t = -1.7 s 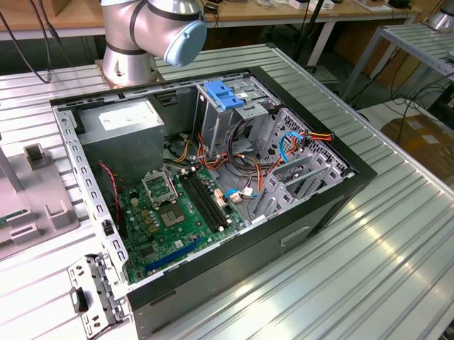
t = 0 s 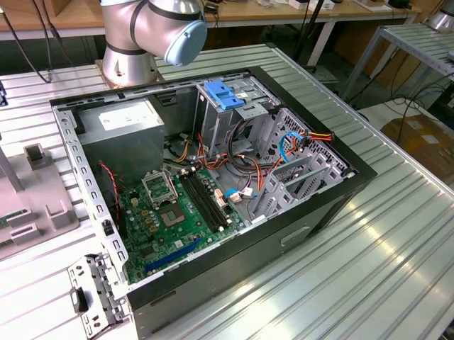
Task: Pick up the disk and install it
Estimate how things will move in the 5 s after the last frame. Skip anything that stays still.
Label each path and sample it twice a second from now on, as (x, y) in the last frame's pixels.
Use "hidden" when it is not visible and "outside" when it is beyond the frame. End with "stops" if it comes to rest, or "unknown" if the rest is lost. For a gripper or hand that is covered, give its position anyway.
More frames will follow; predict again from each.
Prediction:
hard disk in blue caddy: (1, 94) (2, 92) (2, 90) (3, 88) (3, 87) stops

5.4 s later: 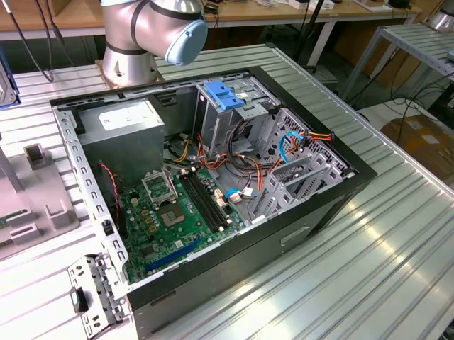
hard disk in blue caddy: (5, 84) (5, 83) (5, 82) (5, 81) (6, 79) (6, 77) (6, 75) (7, 73) (7, 71) stops

